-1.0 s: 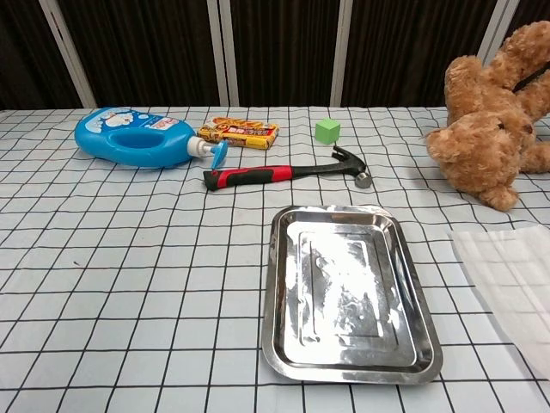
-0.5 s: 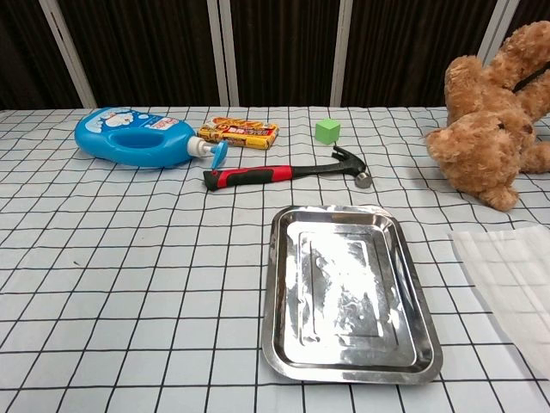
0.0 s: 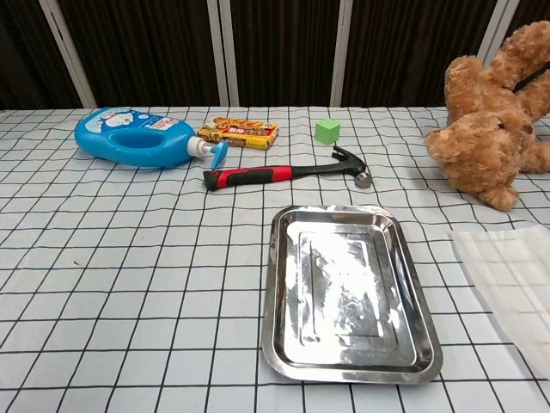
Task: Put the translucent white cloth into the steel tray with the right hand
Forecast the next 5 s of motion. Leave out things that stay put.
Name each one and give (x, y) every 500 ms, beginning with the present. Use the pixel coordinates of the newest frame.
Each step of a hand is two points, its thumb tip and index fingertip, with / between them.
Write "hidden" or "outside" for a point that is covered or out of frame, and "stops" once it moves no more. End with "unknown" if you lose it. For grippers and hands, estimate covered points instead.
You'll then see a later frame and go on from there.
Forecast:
translucent white cloth: (528, 294) (528, 294) (528, 294) (528, 294) (526, 293) (517, 288) (506, 282) (493, 263) (451, 228) (384, 231) (351, 261)
right robot hand: outside outside outside outside outside outside (548, 325)/(548, 322) (548, 285)/(548, 282) (476, 191)/(472, 194) (402, 199)/(397, 203) (402, 269)/(397, 273)

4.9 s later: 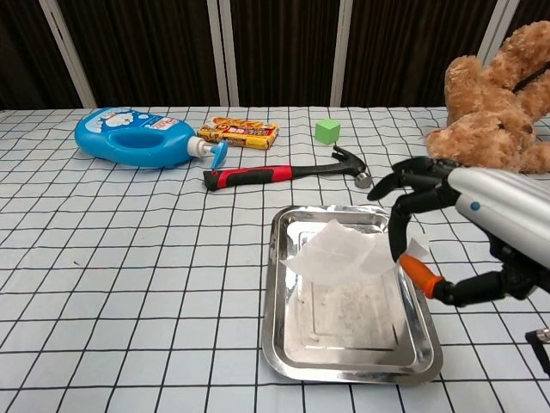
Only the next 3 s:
translucent white cloth: (352, 254) (345, 290) (332, 295) (337, 285) (335, 293) stops
right robot hand: (401, 257)/(396, 262) (406, 315)/(401, 320) (383, 332)/(379, 336) (394, 305)/(389, 310) (388, 337)/(355, 301) outside outside

